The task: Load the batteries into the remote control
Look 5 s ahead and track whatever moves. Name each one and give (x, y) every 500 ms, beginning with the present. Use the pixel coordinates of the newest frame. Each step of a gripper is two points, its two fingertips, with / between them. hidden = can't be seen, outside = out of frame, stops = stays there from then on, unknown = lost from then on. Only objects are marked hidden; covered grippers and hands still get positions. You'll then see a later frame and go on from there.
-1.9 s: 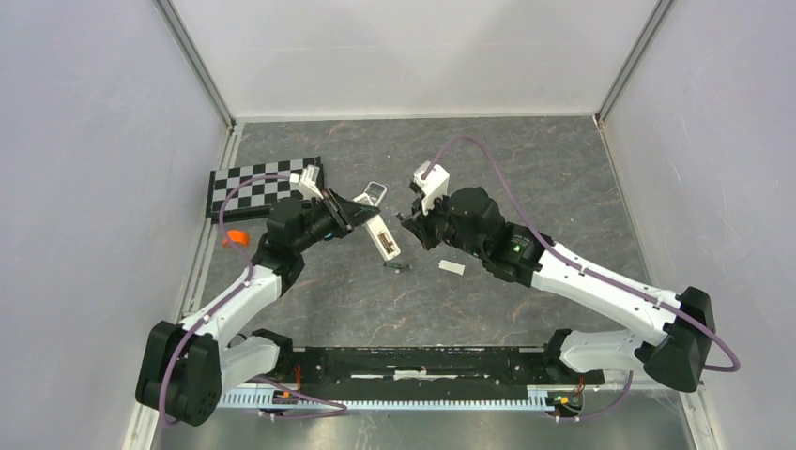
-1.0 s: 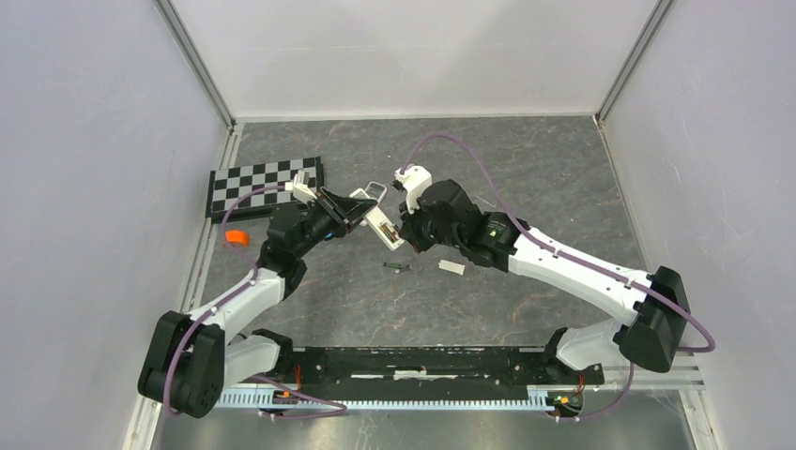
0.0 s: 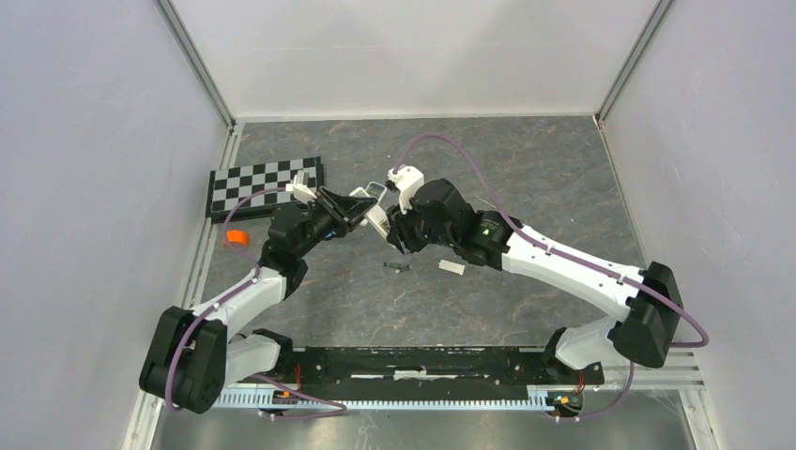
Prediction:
slim white remote control: (379, 223) (380, 210) (378, 191) (377, 185) (377, 185) (376, 180) (379, 182) (383, 187) (384, 193) (389, 202) (379, 210)
small dark battery: (389, 231) (390, 217) (388, 198) (386, 191) (386, 191) (386, 187) (389, 190) (392, 195) (393, 201) (395, 211) (386, 221)
robot's left gripper: (375, 203)/(376, 199) (377, 190)/(377, 186) (375, 172)/(372, 166) (374, 172)/(371, 166) (374, 172)/(371, 167) (376, 168)/(373, 162) (376, 164)/(373, 158) (378, 170)/(377, 165) (379, 169)/(378, 165) (385, 175)/(386, 173) (372, 183)/(374, 181)
robot's right gripper: (390, 235)/(398, 228) (400, 206)/(424, 195) (396, 189)/(417, 185) (395, 186)/(412, 186) (393, 187)/(408, 188) (392, 183)/(399, 185) (392, 181)/(408, 184) (393, 188)/(402, 190) (392, 190)/(399, 191) (400, 189)/(412, 184) (416, 211)/(439, 192)

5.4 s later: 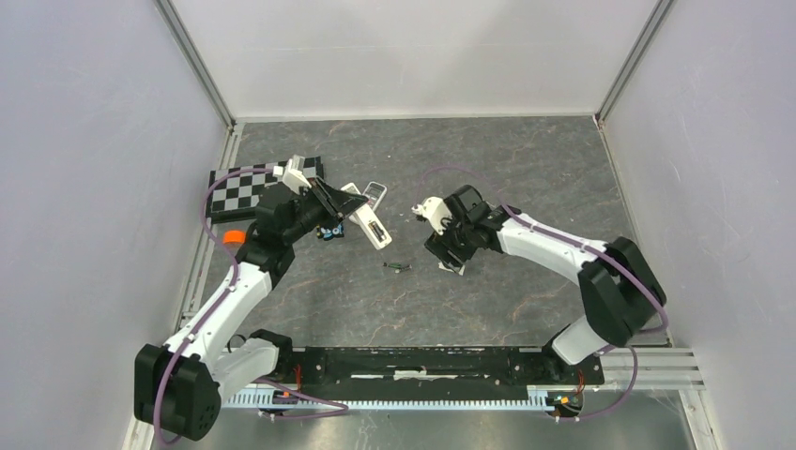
slim white remote control: (368, 218) (369, 218) (377, 218) (405, 223) (413, 228) stops
white battery cover: (451, 267) (451, 267) (455, 266) (472, 262) (472, 262) (473, 262) (473, 262) (473, 262) hidden (470, 264) (470, 267)
small dark battery: (376, 230) (376, 230) (385, 231) (410, 234) (420, 236) (424, 238) (422, 240) (422, 240) (422, 240) (422, 240) hidden
robot's left gripper: (363, 200)/(366, 198) (364, 201)/(367, 198) (368, 200)/(371, 198) (408, 207)/(412, 205) (414, 212)/(419, 208) (397, 225)/(413, 209) (382, 235)/(404, 215) (385, 234)/(407, 220) (404, 223)/(420, 214) (418, 240)/(431, 234) (435, 246)/(447, 240)
robot's right gripper: (446, 264)/(459, 244) (452, 270)/(460, 254) (454, 267)/(457, 261) (472, 264)/(478, 261) (472, 264)/(478, 261) (470, 265)/(478, 261) (474, 269)/(487, 263) (474, 271)/(485, 265) (473, 272)/(479, 269) stops

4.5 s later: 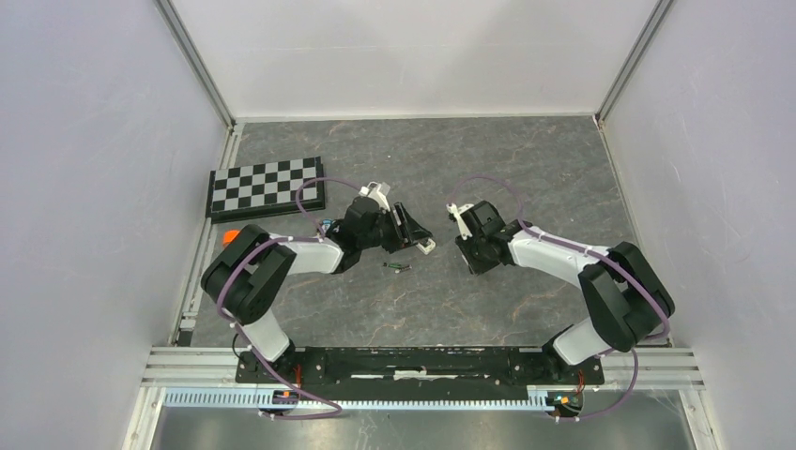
white battery cover: (470, 264) (470, 267) (472, 274) (472, 271) (471, 268) (467, 263) (461, 259) (458, 255) (451, 229) (448, 204) (445, 201)
robot's left gripper: (418, 240)/(432, 234) (435, 246)/(447, 241) (440, 251)/(452, 244) (442, 249)/(454, 243) (446, 249)/(457, 243) (450, 253)/(461, 247) (454, 254)/(463, 248) (460, 249)/(460, 249) (451, 225)/(451, 225) (447, 196)/(447, 196) (443, 193)/(443, 193)
robot's right gripper: (472, 271)/(477, 268) (473, 275)/(478, 272) (473, 284)/(488, 276) (477, 280)/(483, 277) (478, 279)/(483, 276) (476, 271)/(481, 268) (466, 265)/(471, 262) (459, 263)/(466, 260) (449, 238)/(471, 238) (448, 206)/(459, 217) (451, 202)/(454, 208)

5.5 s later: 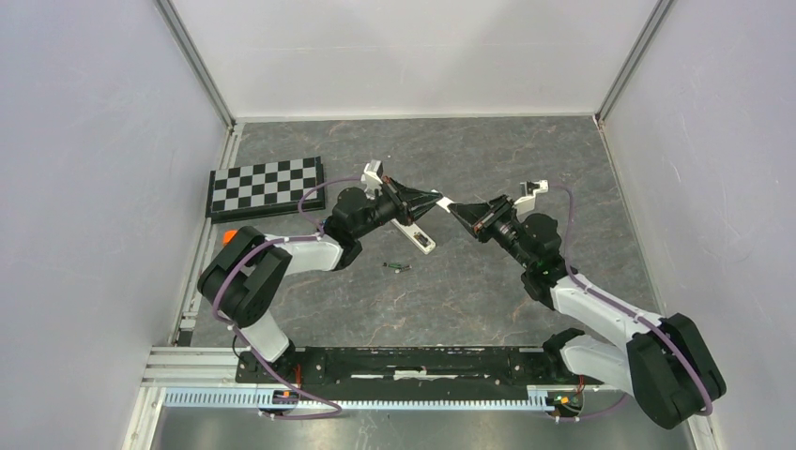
white battery cover: (444, 203) (433, 229) (424, 243) (425, 236) (428, 232) (425, 232) (424, 233) (420, 236) stops
robot's left gripper: (443, 196)/(443, 196) (407, 211)/(418, 194) (374, 235)/(388, 224) (383, 238)/(393, 229) (385, 238)/(395, 229) (386, 237)/(395, 227) (386, 235)/(396, 226) (386, 235)/(396, 226) (386, 235)/(396, 226) (387, 236)/(396, 227) (386, 211)/(398, 202)
robot's right gripper: (449, 206)/(449, 206) (440, 226)/(440, 226) (429, 243)/(429, 243) (425, 232)/(425, 232) (429, 230)/(429, 230) (427, 230)/(427, 230) (427, 232)/(427, 232) (424, 232)/(424, 232) (425, 239)/(427, 243) (428, 240)/(434, 250) (432, 242)/(435, 245)

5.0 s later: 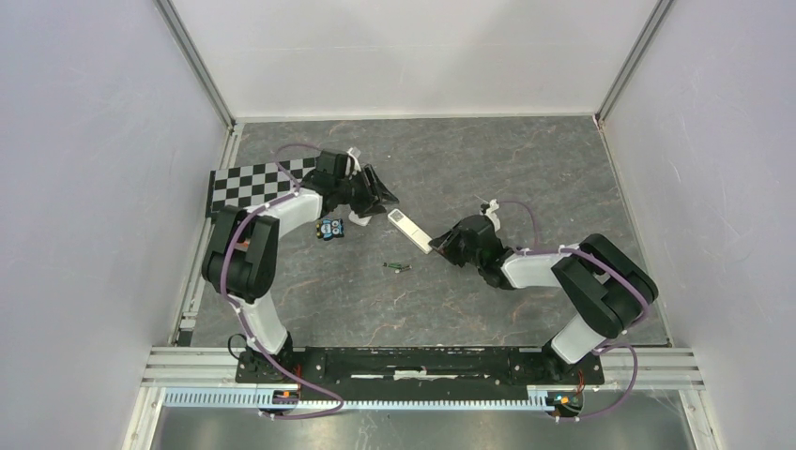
slim white remote control: (412, 231) (409, 231) (406, 234) (404, 234) (404, 234) (404, 234) (406, 234) (417, 233) (418, 232) (463, 216) (479, 215)
robot's left gripper: (386, 210)/(398, 201) (383, 211)/(397, 206) (380, 225)/(392, 219) (377, 230)/(391, 224) (378, 232)/(388, 228) (379, 233)/(388, 229) (381, 231)/(391, 227) (374, 205)/(395, 197) (348, 201)/(377, 195) (347, 200)/(376, 200) (348, 201)/(375, 207)
robot's right gripper: (432, 242)/(435, 245) (433, 242)/(434, 243) (432, 237)/(434, 238) (430, 233)/(439, 235) (430, 236)/(437, 237) (431, 237)/(433, 237) (431, 234)/(437, 235) (413, 222)/(435, 205) (416, 242)/(425, 227) (454, 217)/(464, 212) (474, 220)/(490, 218)

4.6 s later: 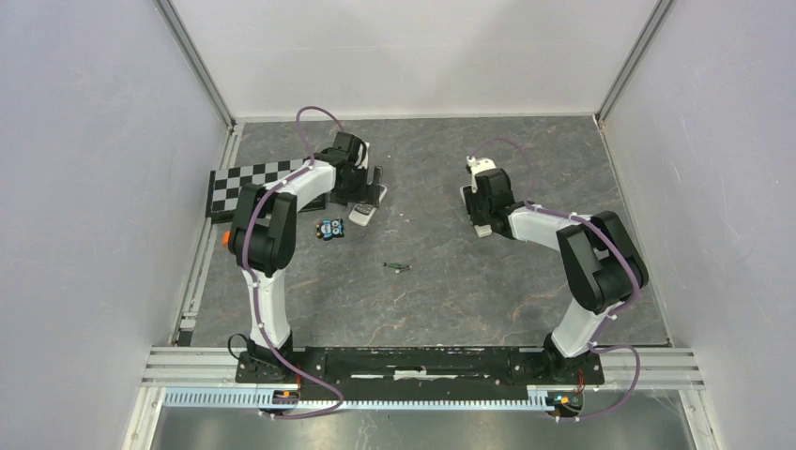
white remote with grey buttons: (367, 204) (366, 203) (372, 203) (404, 187) (418, 182) (418, 178) (412, 177) (406, 178) (410, 196) (410, 195) (407, 179)
robot's left gripper: (348, 203)/(377, 205) (351, 200)/(375, 207) (363, 204)/(381, 209) (400, 192)/(415, 187) (415, 190)/(422, 180) (417, 185)/(422, 175) (416, 181)/(421, 171) (401, 183)/(419, 173) (404, 200)/(417, 193) (412, 200)/(415, 199) (404, 180)/(406, 179)
robot's right gripper: (470, 214)/(481, 211) (472, 221)/(495, 218) (460, 215)/(485, 211) (419, 229)/(434, 227) (411, 214)/(421, 221) (407, 197)/(411, 206) (405, 189)/(408, 195) (399, 208)/(414, 198) (414, 223)/(427, 206) (414, 223)/(426, 204) (431, 185)/(449, 178)

